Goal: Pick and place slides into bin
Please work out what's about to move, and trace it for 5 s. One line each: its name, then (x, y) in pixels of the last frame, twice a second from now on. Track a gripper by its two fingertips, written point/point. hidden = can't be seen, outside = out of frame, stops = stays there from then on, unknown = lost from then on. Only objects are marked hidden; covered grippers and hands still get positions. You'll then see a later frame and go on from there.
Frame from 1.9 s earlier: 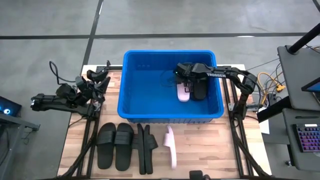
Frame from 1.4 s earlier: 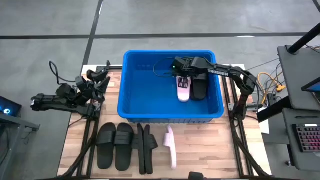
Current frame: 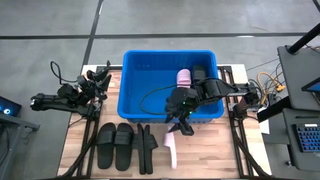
robot's left gripper: (108, 70)/(111, 75) (113, 72)/(115, 76) (114, 72)/(116, 77) (114, 72)/(117, 77) (114, 73)/(116, 77) (114, 74)/(116, 78) (114, 74)/(116, 78) (114, 74)/(116, 78) (115, 74)/(117, 79) stops
robot's right gripper: (169, 131)/(166, 123) (181, 137)/(178, 129) (179, 128)/(178, 119) (164, 128)/(163, 119) (152, 144)/(152, 135) (159, 151)/(160, 143) (164, 148)/(164, 140) (166, 149)/(164, 142) (165, 145)/(164, 140) (168, 142)/(168, 142) (168, 140)/(168, 140)

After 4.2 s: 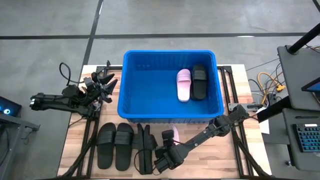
pink slide: (173, 145) (169, 145) (165, 146) (163, 142) (168, 115) (173, 89) (178, 69) (182, 60) (182, 64) (183, 72) (183, 78)
robot's left gripper: (115, 74)/(117, 79) (116, 75)/(118, 80) (116, 76)/(118, 80) (116, 76)/(118, 80) (113, 74)/(115, 79) (104, 70)/(106, 74) (102, 68)/(104, 72) stops
robot's right gripper: (166, 143)/(166, 141) (167, 142)/(167, 142) (169, 138)/(169, 138) (162, 130)/(162, 130) (167, 103)/(167, 103) (172, 77)/(172, 77) (178, 54)/(178, 54) (180, 50)/(180, 50) (180, 54)/(180, 54) (182, 62)/(182, 62) (181, 70)/(181, 70)

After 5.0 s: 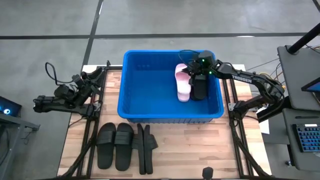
robot's left gripper: (102, 68)/(104, 71) (103, 69)/(105, 71) (103, 69)/(105, 71) (103, 69)/(105, 71) (103, 69)/(105, 71) (103, 69)/(105, 71) (103, 69)/(106, 72) (109, 77)/(107, 82) (119, 93)/(115, 98) (130, 94)/(126, 99) (148, 114)/(147, 120)
robot's right gripper: (181, 70)/(181, 70) (183, 71)/(183, 71) (183, 73)/(183, 72) (184, 76)/(185, 71) (186, 79)/(187, 72) (188, 76)/(188, 69) (184, 70)/(186, 64) (178, 76)/(182, 71) (177, 88)/(182, 82) (196, 80)/(203, 74) (208, 76)/(215, 70)

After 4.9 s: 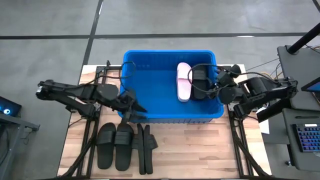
black slide: (106, 145) (106, 145) (106, 145) (106, 145) (106, 145) (106, 144) (110, 144) (117, 144) (123, 145) (157, 123) (170, 94)
robot's left gripper: (145, 110)/(143, 115) (142, 132)/(142, 138) (110, 143)/(112, 149) (105, 141)/(107, 148) (106, 141)/(107, 147) (107, 138)/(108, 144) (105, 138)/(105, 139) (100, 148)/(100, 148) (125, 132)/(125, 132) (159, 104)/(159, 104) (166, 76)/(166, 76)
robot's right gripper: (207, 77)/(214, 71) (211, 76)/(217, 70) (209, 80)/(215, 74) (209, 81)/(215, 74) (209, 81)/(215, 74) (208, 81)/(214, 74) (208, 81)/(214, 74) (208, 81)/(214, 74) (207, 81)/(213, 75) (212, 77)/(218, 71) (217, 72)/(224, 66)

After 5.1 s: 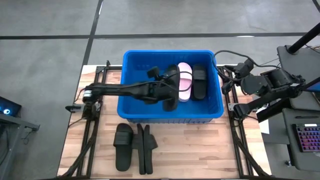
robot's left gripper: (166, 74)/(166, 74) (163, 69)/(163, 69) (168, 67)/(168, 67) (168, 74)/(168, 74) (170, 72)/(170, 72) (172, 70)/(172, 72) (172, 71)/(174, 79) (164, 73)/(167, 85) (138, 104)/(141, 117) (123, 134)/(125, 147) (122, 140)/(124, 151)

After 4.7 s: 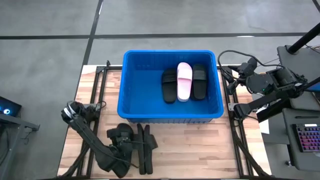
black slide: (123, 147) (123, 146) (123, 146) (123, 145) (123, 145) (121, 146) (110, 150) (113, 140) (140, 123) (159, 102) (167, 81)
robot's left gripper: (122, 138)/(124, 150) (122, 140)/(124, 150) (120, 137)/(122, 147) (121, 133)/(124, 143) (119, 130)/(122, 140) (117, 137)/(118, 138) (106, 143)/(106, 143) (104, 136)/(104, 136) (137, 110)/(137, 110) (157, 83)/(157, 83) (161, 62)/(161, 62)

